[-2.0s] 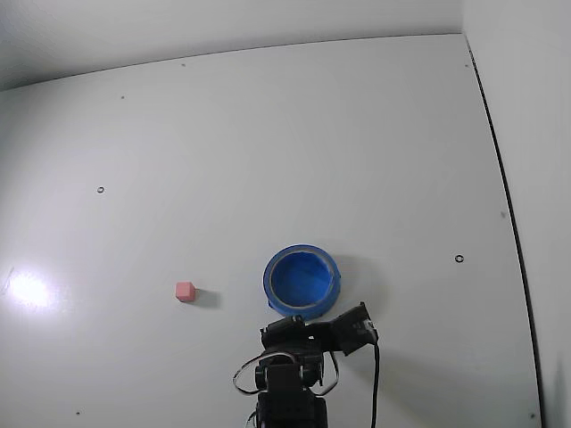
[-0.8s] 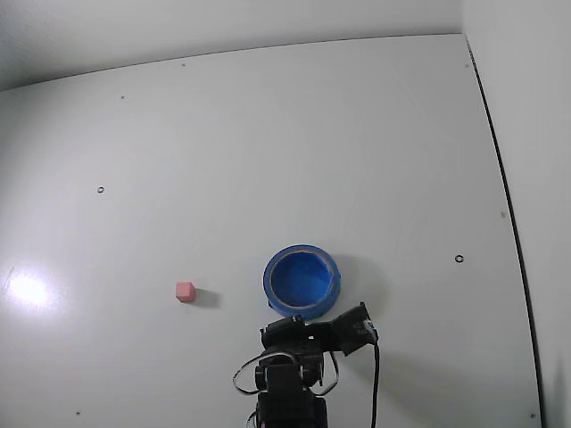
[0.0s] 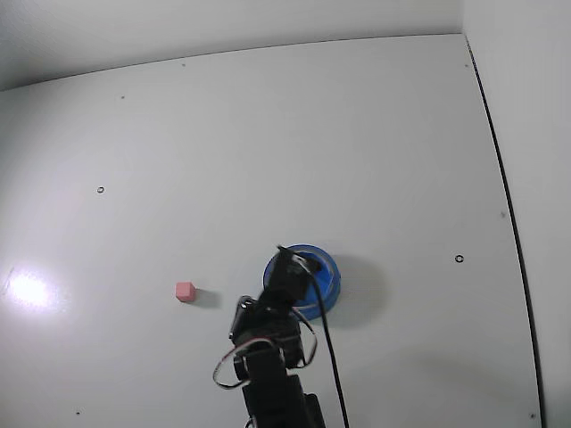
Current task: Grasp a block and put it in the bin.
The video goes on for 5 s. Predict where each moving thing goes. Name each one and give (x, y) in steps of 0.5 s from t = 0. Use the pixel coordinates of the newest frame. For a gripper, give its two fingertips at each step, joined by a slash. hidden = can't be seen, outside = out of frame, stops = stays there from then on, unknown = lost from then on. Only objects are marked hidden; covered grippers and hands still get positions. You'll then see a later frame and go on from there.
gripper: (265, 300)/(249, 290) (207, 283)/(188, 274) (197, 279)/(161, 264) (194, 287)/(159, 274) (187, 281)/(151, 268) (193, 289)/(158, 277) (193, 291)/(177, 285) (209, 279)/(199, 273) (283, 249)/(276, 239) (313, 267)/(306, 258) (313, 265)/(306, 256)

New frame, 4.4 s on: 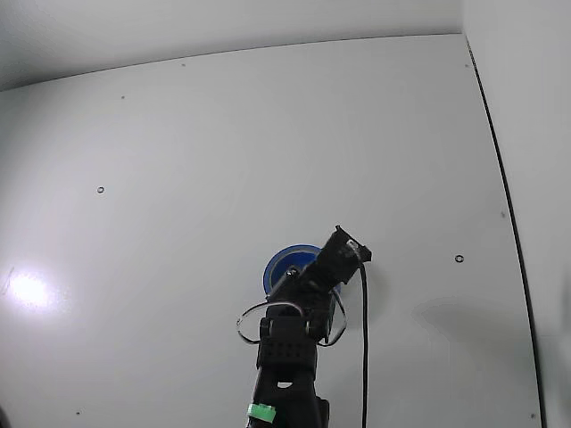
gripper: (313, 270)/(306, 261) (313, 265)/(306, 256) (313, 265)/(303, 252) (312, 261)/(311, 259) (297, 218)/(297, 218) (315, 303)/(315, 303) (316, 326)/(316, 326) (307, 327)/(307, 327) stops

